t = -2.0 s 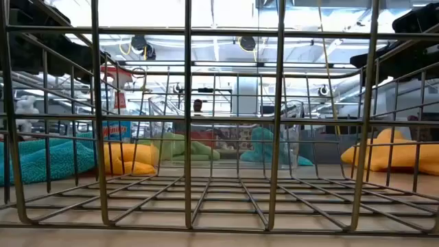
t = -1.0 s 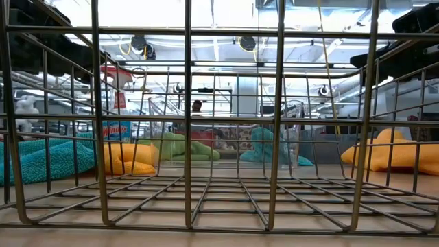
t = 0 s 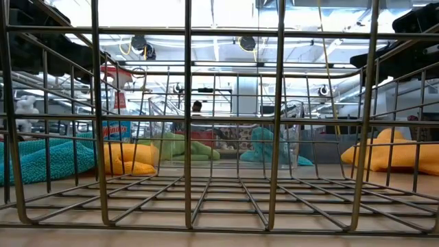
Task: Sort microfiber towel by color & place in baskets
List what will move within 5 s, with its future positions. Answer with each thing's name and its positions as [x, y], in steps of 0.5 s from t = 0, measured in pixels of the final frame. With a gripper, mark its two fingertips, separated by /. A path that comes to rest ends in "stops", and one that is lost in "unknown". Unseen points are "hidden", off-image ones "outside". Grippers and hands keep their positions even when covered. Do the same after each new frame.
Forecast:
robot's left gripper: [108, 58]/[107, 57] [108, 58]/[107, 57] [108, 58]/[107, 57] [108, 58]/[107, 57] [108, 58]/[107, 57] [108, 58]/[107, 57] [108, 58]/[107, 57] [109, 58]/[107, 57] [112, 51]/[111, 49] outside outside
robot's right gripper: [351, 61]/[351, 61] [351, 61]/[351, 61] [351, 61]/[351, 61] [351, 60]/[351, 60] [351, 59]/[351, 59] [354, 13]/[354, 13] outside outside outside outside [300, 1]/[300, 1]

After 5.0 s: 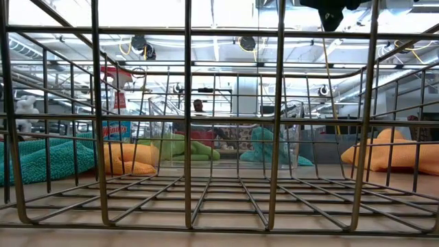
teal microfiber towel: [271, 149] [271, 149] [271, 149] [271, 149] [271, 149] [271, 149] [271, 149] [271, 149] [271, 149] [271, 149] [265, 141]
robot's left gripper: outside [183, 2]/[182, 0] [197, 16]/[197, 14] [211, 7]/[211, 4] [212, 21]/[212, 19] [212, 20]/[213, 18] [214, 18]/[215, 16] [213, 20]/[214, 18] [216, 31]/[217, 29] [217, 28]/[218, 27] [217, 27]/[218, 25]
robot's right gripper: [300, 1]/[300, 1] [303, 9]/[303, 9] [310, 32]/[310, 32] [337, 66]/[337, 66] [355, 81]/[355, 81] [346, 94]/[346, 94] [302, 86]/[302, 86] [272, 113]/[273, 113] [252, 121]/[260, 123] [253, 126]/[263, 127] [256, 135]/[258, 135]

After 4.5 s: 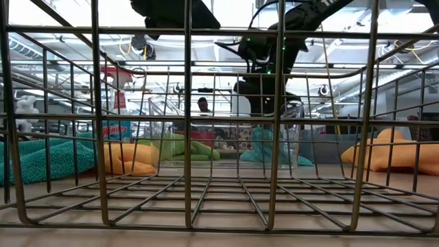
teal microfiber towel: [271, 149] [265, 141] [259, 134] [263, 92] [267, 49] [268, 23] [263, 20] [241, 18] [218, 19] [220, 19] [231, 18]
robot's left gripper: [217, 28]/[218, 27] [217, 27]/[218, 25] [217, 27]/[218, 25] [228, 5]/[229, 3] outside outside outside outside outside outside outside
robot's right gripper: [253, 126]/[263, 127] [256, 135]/[258, 135] [251, 97]/[251, 97] outside outside outside outside outside outside outside outside

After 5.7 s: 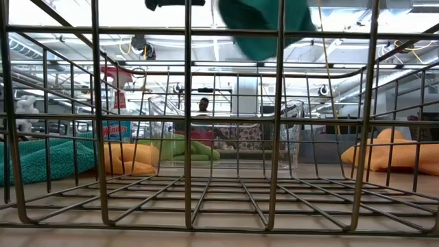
teal microfiber towel: [266, 17] [324, 48] [326, 97] [328, 129] [327, 143] [327, 143] stops
robot's left gripper: [204, 2]/outside [197, 18]/[204, 1] [199, 29]/[206, 13] [196, 24]/[203, 5] [191, 27]/[196, 8] [190, 25]/[195, 5] [189, 28]/[194, 9] [189, 27]/[195, 8] [192, 42]/[198, 28] [194, 39]/[201, 23] [194, 34]/[200, 16]
robot's right gripper: outside [327, 34]/[327, 34] [323, 84]/[323, 84] [327, 115]/[327, 115] [328, 140]/[329, 140] [328, 140]/[333, 139] [333, 118]/[338, 117] [322, 133]/[322, 133] [311, 135]/[311, 135] [316, 117]/[316, 117] [316, 141]/[316, 141]

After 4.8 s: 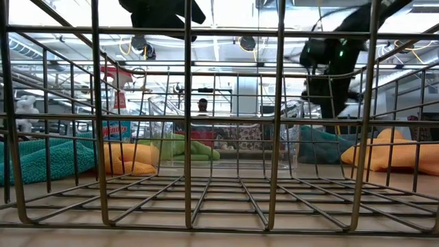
teal microfiber towel: [44, 160] [44, 160] [44, 160] [39, 157] [27, 155] [21, 154] stops
wire basket: [225, 130] [225, 130] [225, 130] [178, 130] [165, 125] [177, 122] [180, 122] [191, 118] [207, 110] [219, 105] [219, 116]
orange microfiber towel: [126, 159] [126, 159] [126, 159] [118, 158] [106, 159] [102, 159] stops
robot's left gripper: [196, 37]/[203, 20] [191, 29]/[196, 8] [187, 28]/[190, 6] [100, 81]/[90, 63] [96, 68]/[86, 51] [70, 26]/outside [22, 40]/outside [16, 72]/outside [25, 77]/[4, 69] [26, 76]/[5, 68] [33, 75]/[14, 64]
robot's right gripper: [324, 127]/[324, 127] [312, 147]/[312, 147] [315, 134]/[315, 134] [312, 74]/[312, 74] [311, 58]/[311, 58] [301, 31]/[301, 31] [279, 58]/[279, 58] [301, 61]/[301, 61] [336, 54]/[336, 54] [353, 57]/[353, 57] [347, 41]/[347, 41]

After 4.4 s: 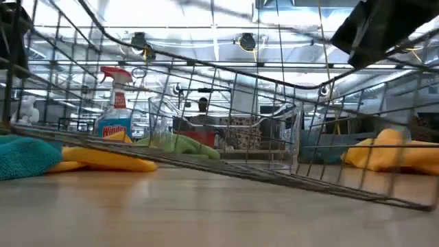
teal microfiber towel: [23, 158] [23, 157] [23, 156] [22, 154] [16, 148] [17, 79] [31, 24] [90, 20] [149, 16] [208, 12] [254, 22]
wire basket: [219, 103] [219, 114] [219, 125] [219, 132] stops
robot's left gripper: [25, 77]/[4, 68] [32, 75]/[13, 66] outside outside outside outside [36, 16]/[36, 15] outside outside outside outside
robot's right gripper: [353, 65]/[353, 65] [352, 49]/[352, 49] [335, 18]/[335, 18] [331, 18]/[331, 18] [330, 18]/[330, 18] [323, 12]/[323, 12] outside outside outside outside [248, 3]/[257, 10]

